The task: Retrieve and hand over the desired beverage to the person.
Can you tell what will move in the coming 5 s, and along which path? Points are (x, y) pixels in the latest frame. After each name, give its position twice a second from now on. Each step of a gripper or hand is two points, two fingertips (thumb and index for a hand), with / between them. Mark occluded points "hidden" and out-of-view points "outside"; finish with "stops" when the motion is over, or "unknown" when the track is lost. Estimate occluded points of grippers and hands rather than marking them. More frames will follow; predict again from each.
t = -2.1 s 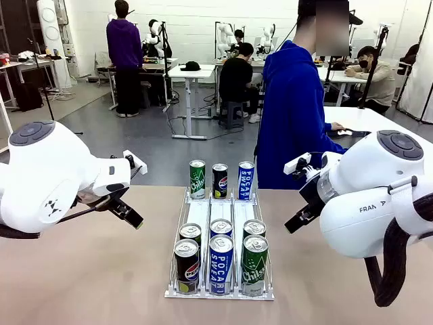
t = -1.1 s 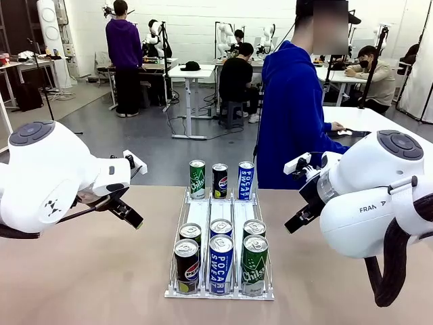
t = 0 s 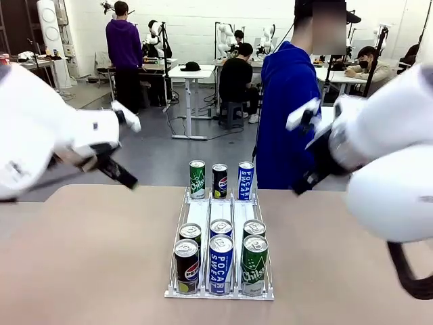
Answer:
black serving tray: hidden (355, 144) (356, 142) (340, 148) (314, 147) (280, 143) (244, 140) (217, 135) (222, 131) (219, 130) (216, 134)
hand on the left: outside (368, 157)/(362, 162) (365, 152)/(358, 158) (322, 153)/(315, 158) (278, 145)/(272, 149) (240, 135)/(235, 139) (205, 131)/(199, 134) (178, 126)/(174, 130) (177, 121)/(176, 129) (169, 121)/(170, 128) (166, 126)/(165, 133)
hand on the right: outside (328, 129)/(335, 129) (333, 125)/(340, 125) (344, 133)/(352, 135) (337, 137)/(344, 139) (315, 138)/(319, 142) (284, 137)/(287, 143) (263, 133)/(266, 139) (272, 133)/(276, 139) (270, 126)/(273, 134) (266, 129)/(268, 136)
robot's left gripper: (136, 189)/(113, 172) (120, 140)/(94, 121) (120, 142)/(104, 131) (40, 90)/(51, 110) (31, 93)/(32, 112) stops
robot's right gripper: (319, 173)/(293, 192) (374, 121)/(340, 145) (387, 125)/(356, 139) outside/(430, 122) outside stops

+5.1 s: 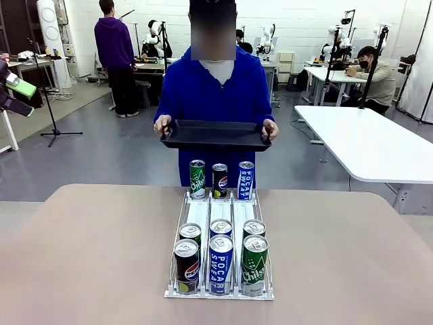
black serving tray: (216, 135) (219, 134) (221, 135) (221, 136) (218, 139) (218, 140) (219, 140) (219, 140) (219, 142) (218, 143) (217, 145)
blue Pocari Sweat can: (246, 181) (246, 181) (246, 181) (246, 181) (246, 180) (248, 156) (250, 127) (249, 127) (247, 161) (246, 181) (246, 181)
hand on the left: (165, 127)/(164, 134) (171, 125)/(168, 132) (174, 129)/(172, 136) (175, 132)/(174, 139) (173, 134)/(172, 141) (173, 135)/(172, 142) (174, 134)/(173, 142) (175, 134)/(173, 142) (174, 135)/(173, 142) (173, 136)/(172, 143) (170, 138)/(169, 146)
hand on the right: (265, 129)/(267, 137) (267, 127)/(269, 136) (273, 131)/(276, 137) (249, 147)/(266, 160) (239, 165)/(251, 172) (239, 144)/(251, 148) (241, 114)/(254, 115) (240, 114)/(253, 116) (239, 145)/(253, 150) (242, 159)/(256, 168) (252, 151)/(259, 161)

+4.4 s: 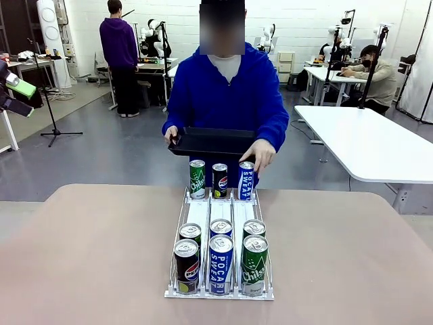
black serving tray: (218, 143) (217, 145) (216, 146) (217, 145) (223, 141) (226, 139) stops
hand on the right: (240, 160)/(256, 170) (250, 152)/(259, 162) (260, 144)/(261, 155) (266, 139)/(264, 149) (273, 136)/(269, 144) (276, 134)/(272, 143) stops
robot's left gripper: (33, 96)/(31, 114) (33, 96)/(31, 114) (33, 96)/(31, 114) (58, 111)/(50, 120) (158, 189)/(128, 177) (207, 204)/(170, 200) (207, 207)/(170, 202) (212, 214)/(174, 210) (246, 237)/(203, 240) (237, 240)/(197, 238) (238, 246)/(197, 242)

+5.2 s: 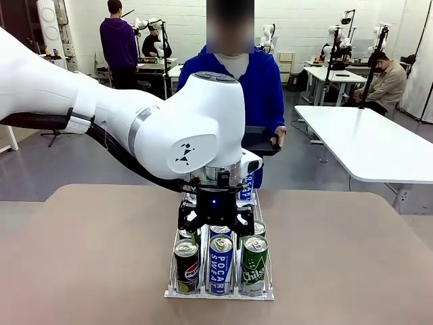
black serving tray: (229, 139) (229, 140) (229, 140) (229, 140) (229, 139) (229, 137) (230, 135) (228, 133) (222, 148) (218, 161) (216, 167)
blue Pocari Sweat can: (221, 265) (221, 265) (219, 264) (218, 264) (219, 258) (222, 231) (227, 180) (230, 158) stops
blue Pocari Sweat can: (221, 246) (221, 246) (220, 246) (220, 246) hidden hidden (219, 265) stops
hand on the left: outside outside outside outside outside outside (189, 121)/(186, 130) (183, 119)/(180, 129) (170, 128)/(166, 143) (161, 140)/(155, 159) (157, 146)/(151, 166)
hand on the right: (279, 133)/(274, 142) (279, 133)/(275, 142) (279, 134)/(274, 143) (279, 134)/(274, 143) (278, 132)/(274, 142) (277, 128)/(275, 140) (276, 123)/(277, 139) (275, 117)/(278, 136) (278, 128)/(281, 152) (277, 137)/(282, 164) (275, 140)/(280, 169)
robot's left gripper: (238, 246)/(197, 242) (239, 247)/(199, 243) (220, 250)/(214, 250) (219, 249)/(218, 248) (231, 247)/(207, 244) (238, 199)/(209, 196) (243, 143)/(213, 142) (243, 134)/(215, 133) stops

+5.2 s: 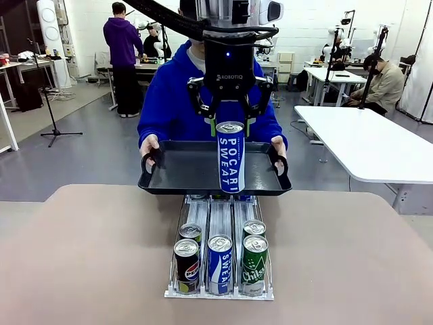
black serving tray: (214, 168) (219, 169) (225, 168) (225, 167) (226, 166) (227, 165) (226, 163) (225, 161) (225, 160) (225, 153) (228, 137)
blue Pocari Sweat can: (231, 157) (231, 157) (214, 142) (189, 116) (184, 112) (185, 116) (186, 131) (186, 139) (186, 142) (188, 135) (195, 120)
hand on the left: (156, 147)/(150, 167) (159, 147)/(154, 165) (166, 144)/(161, 162) (164, 145)/(161, 161) (164, 144)/(162, 160) (165, 143)/(163, 158) (164, 142)/(163, 156) (164, 141)/(163, 152) (164, 140)/(164, 152) (168, 133)/(166, 144) (174, 121)/(174, 131)
hand on the right: (274, 141)/(279, 170) (278, 141)/(283, 171) (286, 140)/(291, 171) (287, 140)/(291, 171) (287, 139)/(292, 169) (287, 137)/(292, 167) (286, 136)/(291, 165) (284, 135)/(291, 163) (281, 135)/(290, 162) (279, 128)/(288, 155) (279, 119)/(284, 142)
robot's left gripper: (244, 134)/(216, 134) (244, 134)/(216, 134) (225, 121)/(200, 120) (195, 94)/(174, 94) (193, 94)/(172, 94) (194, 95)/(173, 96) (195, 115)/(175, 115) (195, 124)/(175, 123) (197, 125)/(173, 124) (201, 122)/(169, 120) (198, 98)/(163, 96)

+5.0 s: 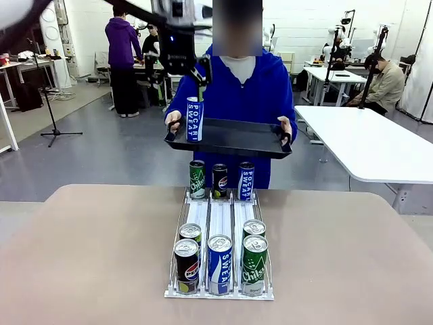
black serving tray: (228, 137) (226, 140) (224, 143) (223, 144) (224, 144) (224, 144) (224, 144) (222, 145) stops
blue Pocari Sweat can: (195, 120) (195, 125) (196, 130) (196, 133) (197, 132) (197, 132) (196, 132) (195, 134) (195, 134) (194, 136) (194, 138)
hand on the left: (174, 121)/(174, 131) (177, 127)/(175, 136) (179, 132)/(176, 141) (180, 135)/(177, 144) (181, 135)/(178, 144) (180, 135)/(177, 143) (178, 136)/(176, 143) (177, 137)/(175, 145) (177, 138)/(174, 146) stops
hand on the right: (279, 119)/(284, 142) (274, 129)/(279, 146) (268, 138)/(273, 150) (265, 140)/(271, 150) (266, 140)/(271, 149) (266, 139)/(271, 149) (265, 139)/(270, 149) (264, 136)/(269, 147) (254, 136)/(259, 141) (214, 162)/(224, 169) (216, 170)/(224, 175)
robot's left gripper: (198, 98)/(163, 96) (189, 100)/(151, 97) (183, 108)/(146, 105) (184, 107)/(147, 104) (176, 105)/(145, 104) (93, 90)/(81, 95) (64, 111)/(52, 117) (59, 107)/(46, 114) stops

